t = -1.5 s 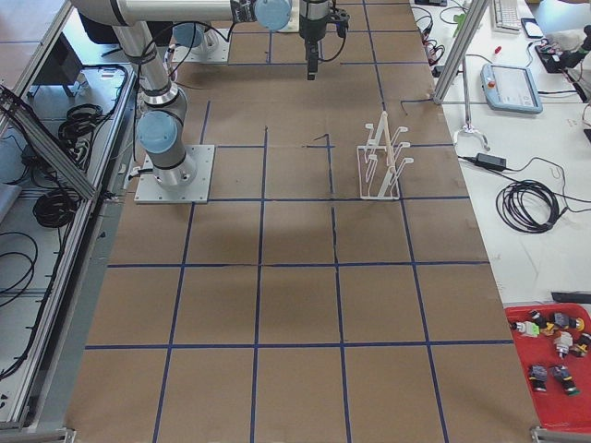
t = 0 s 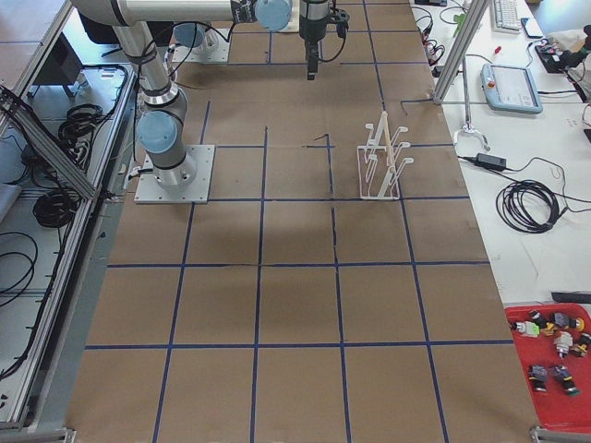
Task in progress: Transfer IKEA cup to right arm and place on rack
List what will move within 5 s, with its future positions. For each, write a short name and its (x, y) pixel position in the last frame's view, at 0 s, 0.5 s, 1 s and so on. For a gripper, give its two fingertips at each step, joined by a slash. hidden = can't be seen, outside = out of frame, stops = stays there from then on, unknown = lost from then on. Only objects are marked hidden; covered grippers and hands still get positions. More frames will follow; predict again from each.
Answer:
robot's left gripper: outside outside outside outside outside/(312, 7) (313, 7)/(313, 17) (312, 13)/(312, 22) (311, 16)/(312, 23) (314, 15)/(314, 15) outside outside
robot's right gripper: (309, 61)/(311, 80) (310, 61)/(312, 79) (311, 61)/(313, 80) (311, 61)/(313, 80) (311, 61)/(313, 80) (313, 60)/(314, 79) (324, 52)/(326, 72) (338, 44)/(339, 67) (346, 30)/(342, 57) (344, 20)/(337, 48) (339, 21)/(331, 48)

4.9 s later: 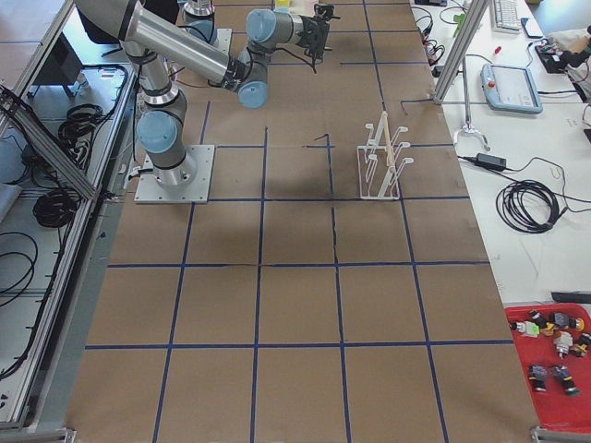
white cup: hidden hidden hidden (350, 8) (340, 18) stops
robot's left gripper: outside outside outside (343, 5)/(342, 5) (331, 18)/(330, 18) stops
robot's right gripper: (340, 20)/(332, 48) (339, 19)/(331, 47) (340, 17)/(331, 45) (342, 15)/(333, 43) (337, 24)/(327, 49) (333, 34)/(320, 57) (336, 29)/(323, 50) (341, 23)/(327, 44) (346, 19)/(332, 40) (350, 17)/(336, 38) (351, 18)/(337, 39)

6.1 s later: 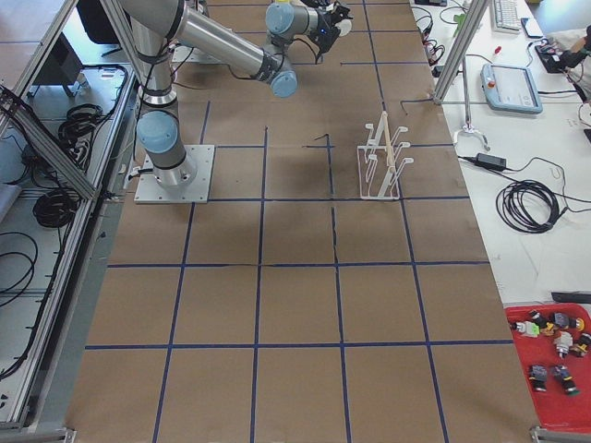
white cup: (341, 22) (347, 26) (355, 30) (363, 35) (384, 58) (404, 81) (417, 99) (411, 109) (406, 119) (404, 126) (402, 133)
robot's left gripper: (328, 19)/(328, 19) (331, 18)/(326, 17) (337, 11)/(320, 10) (342, 2)/(329, 2) outside/(346, 1) outside outside outside outside outside outside/(278, 4)
robot's right gripper: (352, 19)/(341, 35) (351, 19)/(341, 34) (354, 20)/(343, 35) (375, 31)/(366, 49) (399, 48)/(395, 68) (416, 70)/(417, 88) (430, 88)/(433, 104) (425, 103)/(428, 118) (416, 111)/(418, 125) (412, 110)/(415, 130) (413, 105)/(416, 126)

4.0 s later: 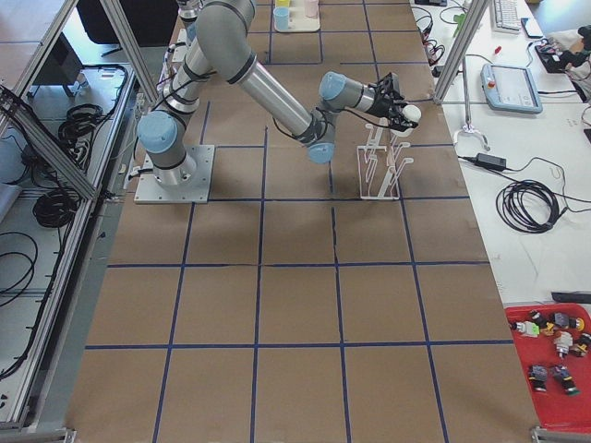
white cup: (405, 120) (404, 126) (402, 133) (400, 139) stops
robot's left gripper: outside outside outside/(278, 5) (283, 7)/(282, 17) (284, 13)/(283, 23) (283, 14)/(283, 22) (284, 17)/(284, 18) outside outside outside outside
robot's right gripper: (415, 111)/(418, 126) (412, 110)/(415, 130) (413, 104)/(417, 125) (414, 87)/(418, 108) (402, 59)/(407, 80) (374, 47)/(372, 74) (362, 37)/(353, 65) (354, 19)/(344, 44) (353, 18)/(342, 42) (352, 20)/(342, 45) (346, 25)/(335, 49)

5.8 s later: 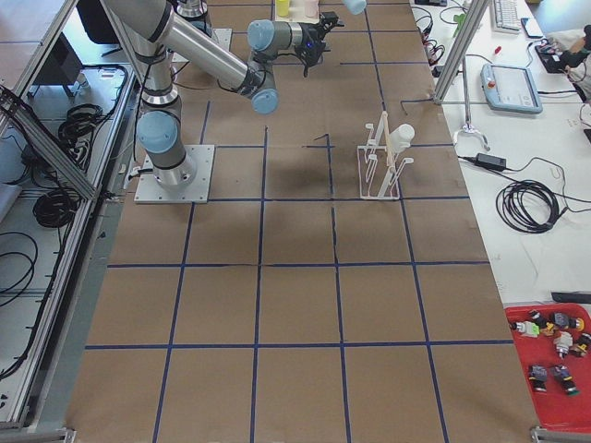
light blue cup: (354, 2) (343, 10) (338, 14) (335, 16) (332, 18) (333, 18) (333, 18) (334, 18) (335, 19) (337, 21) (356, 36)
robot's left gripper: outside (327, 13)/(327, 13) (322, 15)/(322, 15) (321, 13)/(321, 13) (321, 13)/(320, 13) (321, 13)/(320, 13) (321, 13)/(320, 13) (321, 13)/(320, 13) (326, 11)/(318, 11) (333, 5)/(316, 4) outside
robot's right gripper: (344, 26)/(331, 48) (345, 21)/(332, 42) (342, 23)/(329, 44) (342, 19)/(328, 40) (343, 15)/(329, 35) (345, 14)/(331, 34) (345, 13)/(332, 32) (343, 15)/(333, 29) (343, 15)/(333, 29) (344, 16)/(334, 30) (362, 26)/(353, 42)

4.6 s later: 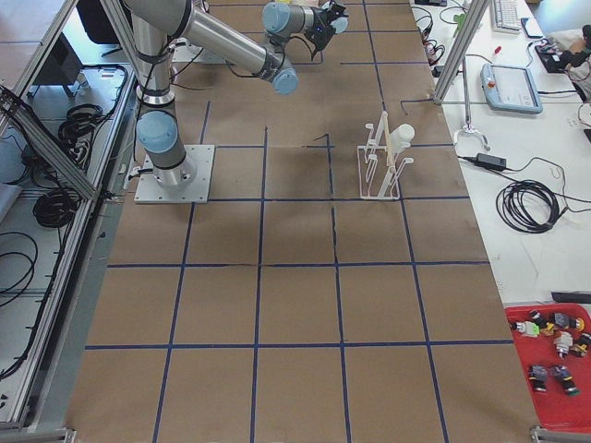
light blue cup: (337, 21) (363, 41) (389, 61) (411, 86) (423, 123) (425, 143) (417, 149) (412, 156) (406, 164) stops
robot's left gripper: (335, 0)/outside outside outside outside outside outside outside stops
robot's right gripper: (346, 17)/(336, 32) (370, 30)/(361, 47) (391, 46)/(388, 67) (419, 75)/(421, 95) (438, 116)/(444, 132) (432, 134)/(438, 149) (424, 139)/(429, 154) (419, 143)/(424, 159) (418, 139)/(424, 161) (415, 123)/(421, 146) (392, 107)/(395, 131)

